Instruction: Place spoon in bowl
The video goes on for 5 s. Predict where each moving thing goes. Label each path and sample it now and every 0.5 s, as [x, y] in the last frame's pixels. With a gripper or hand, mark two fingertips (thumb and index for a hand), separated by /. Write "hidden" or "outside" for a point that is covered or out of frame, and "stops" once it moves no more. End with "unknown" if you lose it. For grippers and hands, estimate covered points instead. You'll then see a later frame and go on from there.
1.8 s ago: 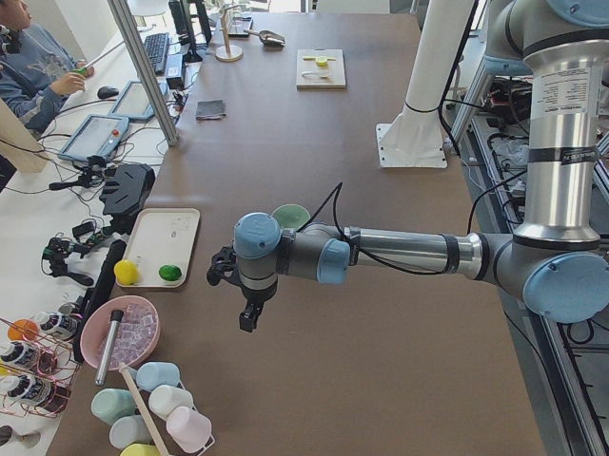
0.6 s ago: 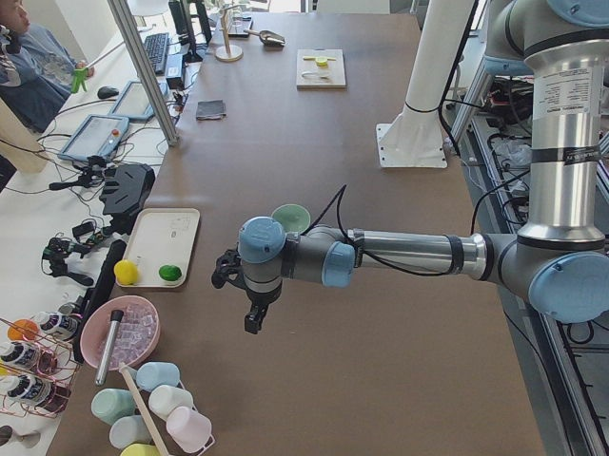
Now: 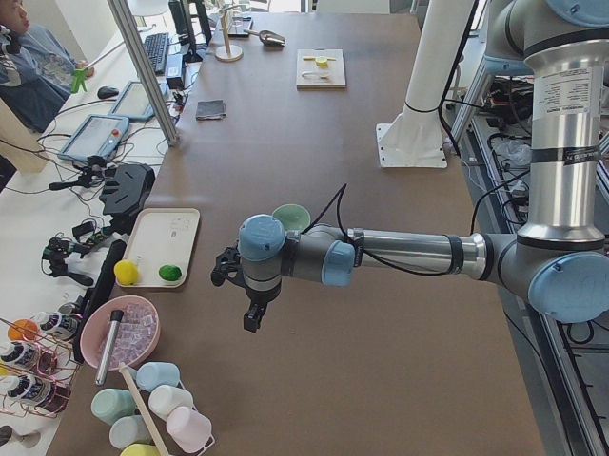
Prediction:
light green bowl: [291, 220] [291, 220] [291, 220] [291, 220] [291, 220] [291, 220] [291, 220] [291, 217] [293, 205] [302, 174] [311, 143]
left gripper: [249, 331]/[253, 328] [249, 326]/[253, 323] [248, 322]/[252, 319] [257, 295]/[261, 293] [268, 264]/[272, 261] [273, 250]/[277, 246] [274, 244]/[278, 240] [274, 237]/[277, 234] [277, 222]/[280, 221] [292, 189]/[295, 187] [307, 156]/[309, 154]
right gripper: outside outside outside outside [312, 17]/[313, 15] [312, 21]/[313, 19] [312, 22]/[314, 21] [312, 23]/[314, 21] [313, 26]/[314, 24] [315, 37]/[316, 34] [318, 47]/[318, 45]

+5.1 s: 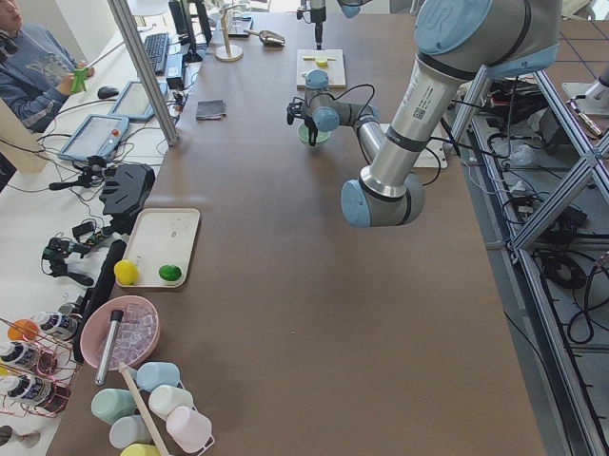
white spoon: [315, 74] [315, 74] [315, 74] [315, 74] [315, 76] [315, 93] [314, 110] [314, 126] [307, 129] stops
left gripper: [311, 146]/[313, 144] [312, 145]/[314, 143] [313, 145]/[315, 143] [312, 146]/[314, 143] [310, 150]/[313, 146] [298, 171]/[302, 168] [286, 193]/[290, 190] [275, 214]/[280, 211] [274, 217]/[279, 215] [263, 244]/[269, 241] [252, 271]/[259, 269]
right gripper: [319, 50]/[319, 48] [312, 63]/[313, 59] [308, 72]/[309, 68] [308, 73]/[309, 70] [308, 76]/[309, 73] [307, 91]/[308, 88] [306, 106]/[307, 104] [304, 121]/[306, 119] [296, 122]/[299, 118] [297, 92]/[300, 88] [299, 60]/[301, 57]
hand on the right: [82, 66]/[91, 73] [82, 66]/[91, 73] [82, 66]/[91, 73] [82, 66]/[91, 73] [82, 66]/[91, 73] [82, 66]/[91, 73] [82, 66]/[91, 73] [82, 66]/[91, 73] [82, 66]/[91, 73] [66, 50]/[71, 53] [49, 34]/[50, 31]

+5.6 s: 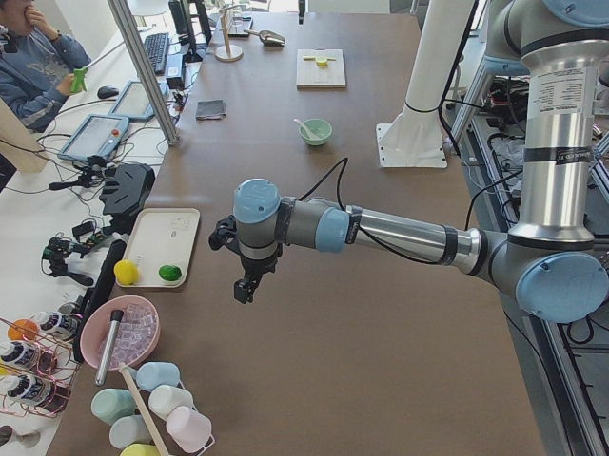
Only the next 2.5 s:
left gripper: [240, 302]/[247, 299] [249, 316]/[256, 313] [259, 331]/[265, 327] [267, 342]/[272, 338] stops
right gripper: [301, 25]/[302, 22] [304, 20]/[305, 18] [308, 16]/[309, 14] [311, 12]/[312, 10] outside outside
hand on the right: [29, 15]/[27, 8] [29, 16]/[24, 12] [28, 16]/[22, 16] [32, 21]/[26, 25] [49, 42]/[51, 45] [67, 63]/[77, 66]

